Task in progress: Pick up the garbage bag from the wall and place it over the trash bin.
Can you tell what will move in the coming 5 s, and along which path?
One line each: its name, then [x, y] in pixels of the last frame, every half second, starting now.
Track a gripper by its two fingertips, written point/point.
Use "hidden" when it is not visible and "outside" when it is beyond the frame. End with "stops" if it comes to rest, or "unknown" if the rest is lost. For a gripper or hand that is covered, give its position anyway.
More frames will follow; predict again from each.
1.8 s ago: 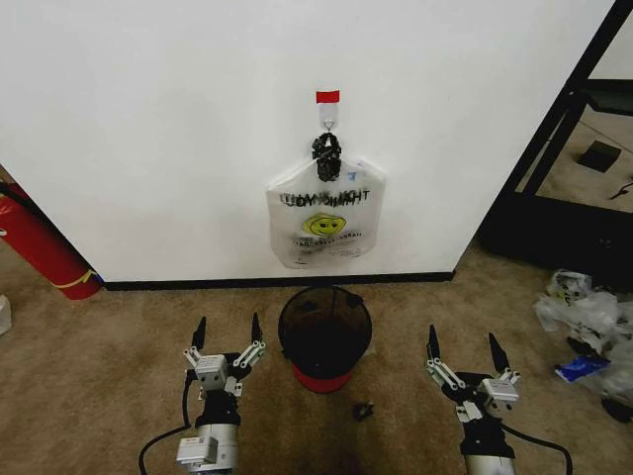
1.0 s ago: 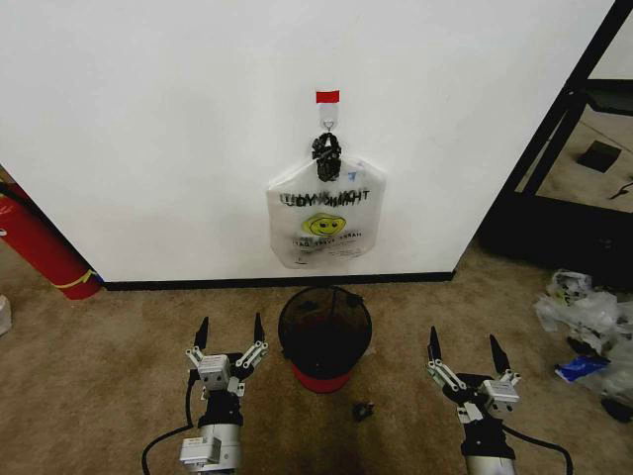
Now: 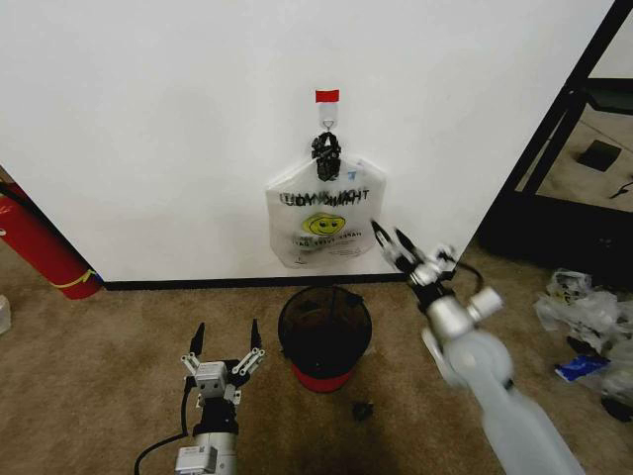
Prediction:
translucent plastic bag with blue handles: [325, 211] [325, 211] [325, 211] [325, 211] [325, 210] [325, 209] [326, 208] [332, 216] [348, 235] [362, 246] [368, 250]
robot's left gripper: [205, 325]/[253, 321] [196, 326]/[245, 321] [190, 325]/[240, 319] [186, 323]/[237, 317] [183, 321]/[234, 314] [186, 321]/[236, 314] [190, 321]/[240, 315] [196, 319]/[246, 314] [205, 319]/[254, 314] [212, 318]/[260, 314] [215, 316]/[262, 312]
robot's right gripper: [398, 231]/[379, 226] [345, 178]/[329, 167] [337, 177]/[320, 164] [333, 172]/[323, 164] [332, 167]/[331, 166] [337, 175]/[337, 175] [339, 215]/[339, 215] [352, 245]/[352, 245] [357, 277]/[357, 277] [380, 316]/[379, 316] [394, 341]/[394, 342]

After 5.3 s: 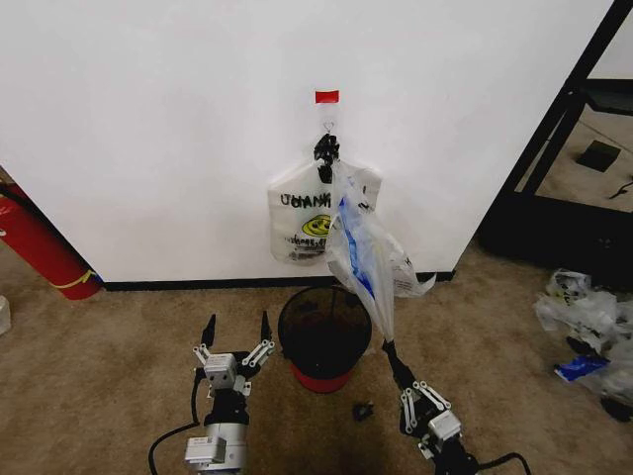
translucent plastic bag with blue handles: [369, 253] [364, 259] [349, 243] [337, 230] [337, 230] [339, 230] [341, 230] [343, 228] [341, 229] [336, 234] [329, 232]
robot's left gripper: [216, 317]/[263, 313] [218, 317]/[264, 313] [227, 309]/[273, 310] [267, 278]/[310, 291] [305, 228]/[341, 224] [336, 226]/[361, 215] [321, 219]/[344, 207] [327, 216]/[337, 210] [327, 209]/[327, 209] [310, 207]/[310, 207] [313, 209]/[313, 209]
robot's right gripper: [392, 359]/[392, 359] [391, 380]/[390, 380] [391, 302]/[391, 302] [383, 283]/[383, 283] [384, 288]/[383, 288] [391, 290]/[391, 290] [392, 288]/[392, 288] [395, 286]/[395, 286] [397, 286]/[397, 286] [413, 286]/[409, 287] [443, 268]/[413, 284]

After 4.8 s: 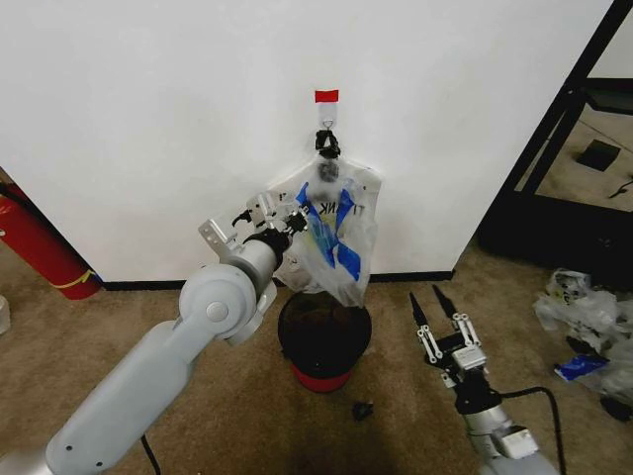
translucent plastic bag with blue handles: [330, 236] [326, 228] [326, 228] [328, 229] [328, 229] [332, 231] [342, 238] [344, 246] [347, 255] [340, 283] [337, 250]
robot's left gripper: [308, 204]/[308, 204] [317, 211]/[317, 211] [315, 211]/[316, 211] [316, 210]/[316, 210] [316, 209]/[316, 209] [306, 214]/[306, 214] [299, 231]/[299, 231] [299, 250]/[299, 250] [292, 238]/[293, 238] [279, 262]/[279, 262] [247, 220]/[247, 220]
robot's right gripper: [434, 290]/[415, 297] [426, 237]/[393, 269] [368, 239]/[347, 271] [340, 239]/[331, 259] [337, 247]/[336, 250] [368, 238]/[367, 238] [388, 252]/[388, 252] [390, 286]/[389, 286] [420, 265]/[419, 265] [404, 302]/[404, 302] [448, 225]/[448, 225]

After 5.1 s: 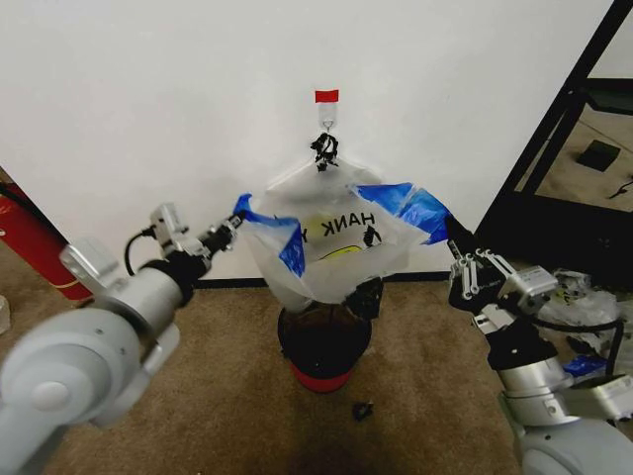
translucent plastic bag with blue handles: [336, 239] [331, 256] [336, 284] [331, 297] [326, 309] [331, 319] [338, 329] [341, 346] [338, 350] [330, 347] [326, 344]
robot's left gripper: [241, 212]/[242, 212] [238, 219]/[238, 219] [265, 265]/[265, 265] [263, 273]/[263, 273] [263, 305]/[264, 305] [290, 312]/[291, 312] [281, 327]/[281, 327] [266, 343]/[266, 343] [268, 356]/[268, 356] [249, 358]/[249, 358] [257, 335]/[257, 335]
robot's right gripper: [449, 222]/[449, 222] [446, 238]/[446, 238] [425, 256]/[425, 256] [393, 286]/[392, 286] [388, 317]/[388, 317] [410, 327]/[410, 327] [417, 331]/[417, 331] [431, 351]/[431, 351] [423, 347]/[422, 347] [414, 340]/[414, 340] [406, 332]/[406, 332]

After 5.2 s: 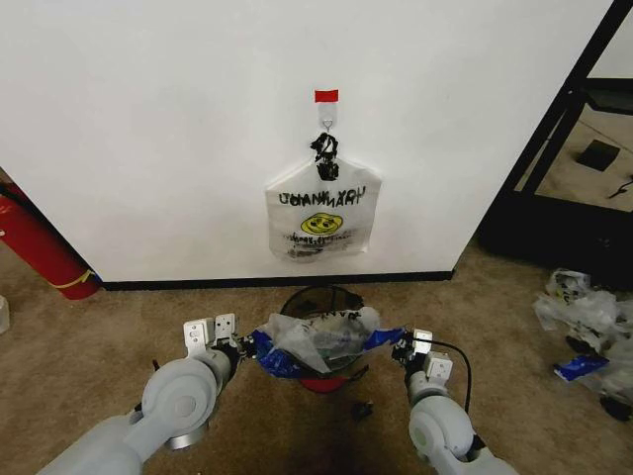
robot's left gripper: [253, 336]/[253, 336] [250, 342]/[250, 342] [251, 345]/[273, 346] [225, 342]/[268, 343] [276, 274]/[312, 275] [286, 277]/[317, 288] [286, 276]/[312, 292] [294, 289]/[308, 298] [298, 297]/[300, 298] [296, 304]/[297, 304] [269, 306]/[270, 306]
robot's right gripper: [404, 331]/[403, 331] [403, 332]/[403, 332] [426, 330]/[405, 329] [445, 321]/[403, 326] [480, 311]/[433, 314] [499, 324]/[450, 326] [503, 329]/[453, 330] [510, 330]/[459, 329] [511, 332]/[460, 330] [513, 334]/[463, 330] [503, 333]/[454, 329]

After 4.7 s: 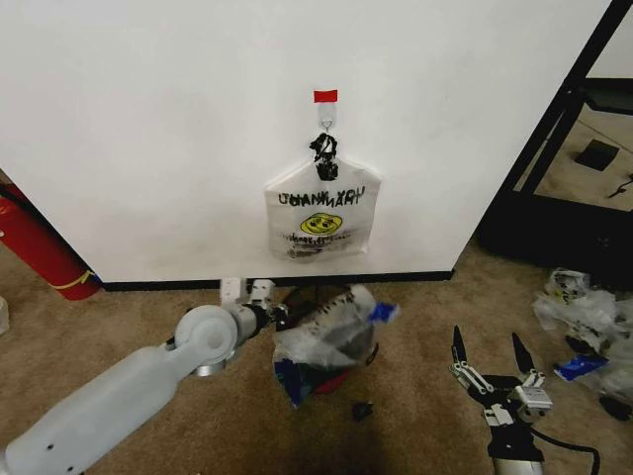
translucent plastic bag with blue handles: [329, 338] [319, 328] [309, 330] [307, 331] [308, 331] [309, 331] [309, 331] [309, 331] [308, 331] [310, 329] [313, 329]
black mesh trash bin with red base: [322, 336] [312, 325] [302, 330] stops
robot's left gripper: [288, 305]/[289, 305] [269, 310]/[269, 310] [261, 324]/[262, 324] [255, 327]/[260, 324] [232, 307]/[256, 297] [232, 284]/[272, 284] [233, 278]/[275, 280] [230, 277]/[272, 279] stops
robot's right gripper: [511, 334]/[460, 330] [502, 333]/[453, 329] [495, 338]/[447, 334] [495, 340]/[446, 335] [495, 340]/[447, 335] [463, 317]/[418, 311] [388, 306]/[351, 309] [374, 308]/[338, 314] [370, 313]/[335, 315] [359, 320]/[331, 319] [350, 319]/[342, 319]

